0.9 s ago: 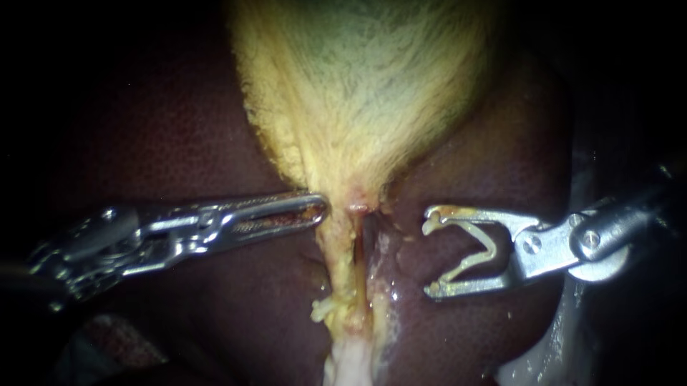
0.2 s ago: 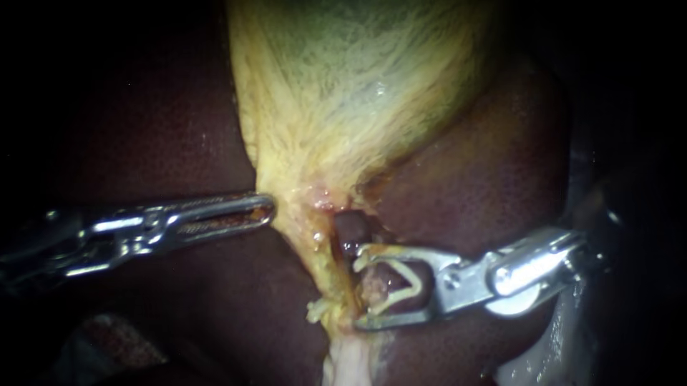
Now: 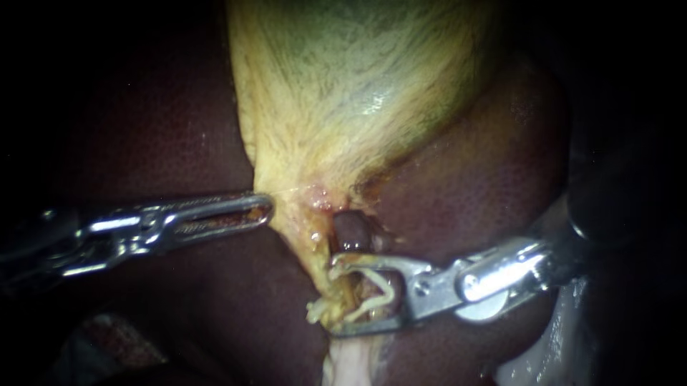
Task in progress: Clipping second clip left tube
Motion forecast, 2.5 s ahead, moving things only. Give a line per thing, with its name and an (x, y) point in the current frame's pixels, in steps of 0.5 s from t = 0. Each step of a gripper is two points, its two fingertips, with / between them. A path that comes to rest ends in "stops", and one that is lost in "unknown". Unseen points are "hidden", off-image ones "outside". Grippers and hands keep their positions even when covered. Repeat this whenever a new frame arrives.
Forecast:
white surgical clip: (361, 295) (349, 286) (342, 283) (334, 291) (325, 300) (318, 307)
right gripper: (333, 259)/(331, 332) (323, 253)/(321, 320) (320, 252)/(315, 314) (309, 270)/(305, 314) (298, 288)/(296, 314) (290, 302)/(289, 314)

